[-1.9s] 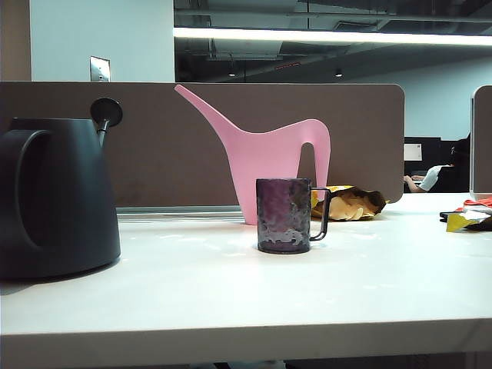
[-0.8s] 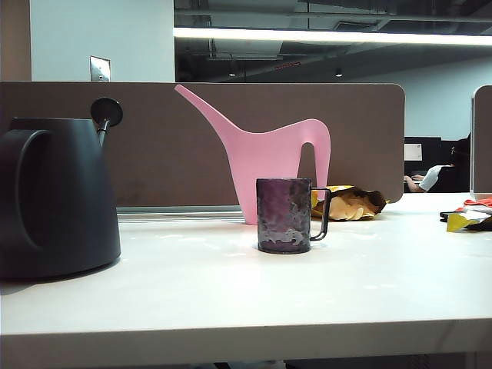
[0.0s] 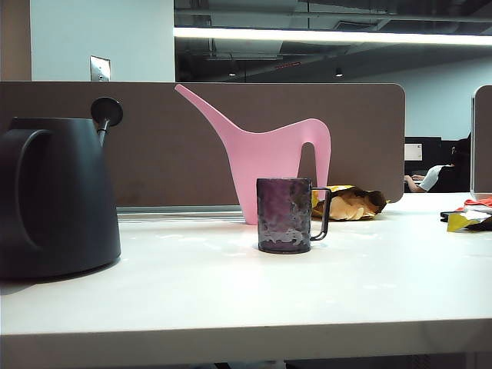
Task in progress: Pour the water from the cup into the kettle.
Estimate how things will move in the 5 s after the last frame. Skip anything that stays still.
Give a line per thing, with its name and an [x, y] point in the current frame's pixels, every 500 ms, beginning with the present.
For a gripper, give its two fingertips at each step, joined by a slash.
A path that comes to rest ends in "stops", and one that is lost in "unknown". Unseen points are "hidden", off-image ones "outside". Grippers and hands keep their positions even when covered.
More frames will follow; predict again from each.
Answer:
dark translucent cup with handle: [288, 215] [288, 215] [288, 215] [288, 215] [288, 215] [287, 215] [291, 215] [293, 201] [289, 149] [251, 90] [209, 46]
robot's right gripper: outside [461, 120]/[468, 125] [384, 148]/[412, 162] [340, 188]/[371, 203] [323, 202]/[351, 216] [313, 210]/[341, 223] [324, 214]/[336, 219] [328, 212]/[328, 212] [329, 164]/[329, 164] [278, 97]/[278, 97] [245, 51]/[246, 51]

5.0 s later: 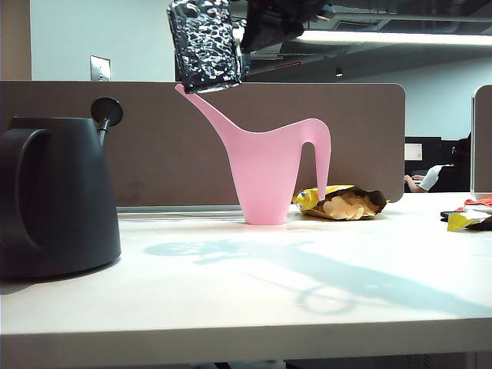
dark translucent cup with handle: [208, 44] [177, 60] [154, 78] [134, 70] [113, 68] [109, 79] [103, 80] [102, 82] [97, 81] stops
robot's right gripper: [244, 50]/[245, 50] [213, 59]/[214, 58] [187, 62]/[188, 62] [168, 51]/[168, 50] [144, 46]/[144, 45] [126, 45]/[127, 44] [113, 44]/[113, 43] [104, 44]/[104, 43] [90, 39]/[90, 38] [94, 39]/[94, 38] [94, 39]/[94, 38]

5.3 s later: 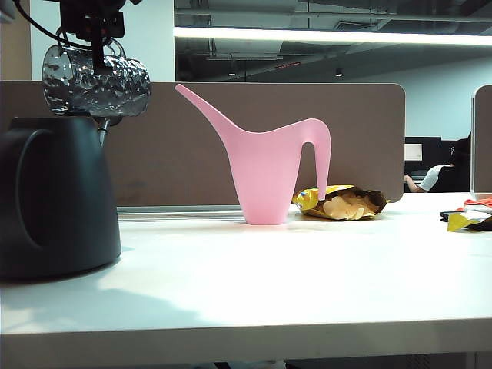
dark translucent cup with handle: [96, 78] [130, 45] [195, 20] [252, 60] [260, 120] [273, 155] [269, 190] [270, 212] stops
robot's right gripper: [94, 36]/[94, 35] [120, 9]/[120, 8] outside [284, 55]/[284, 54] [298, 124]/[299, 124] [307, 153]/[308, 153] [300, 197]/[301, 197] [304, 211]/[304, 211] [303, 216]/[310, 217] [311, 205]/[319, 206] [331, 178]/[331, 178]

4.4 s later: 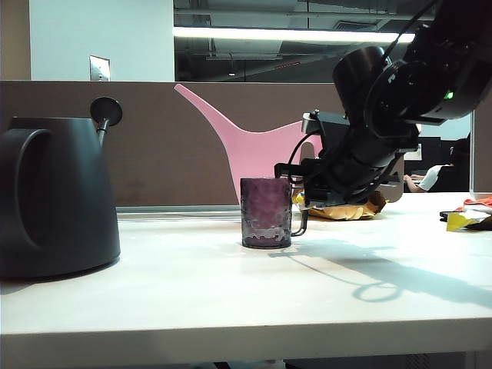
robot's right gripper: [306, 203]/[314, 204] [326, 190]/[328, 191] [351, 140]/[351, 140] [442, 109]/[442, 109] [480, 84]/[480, 84] outside outside outside outside outside outside

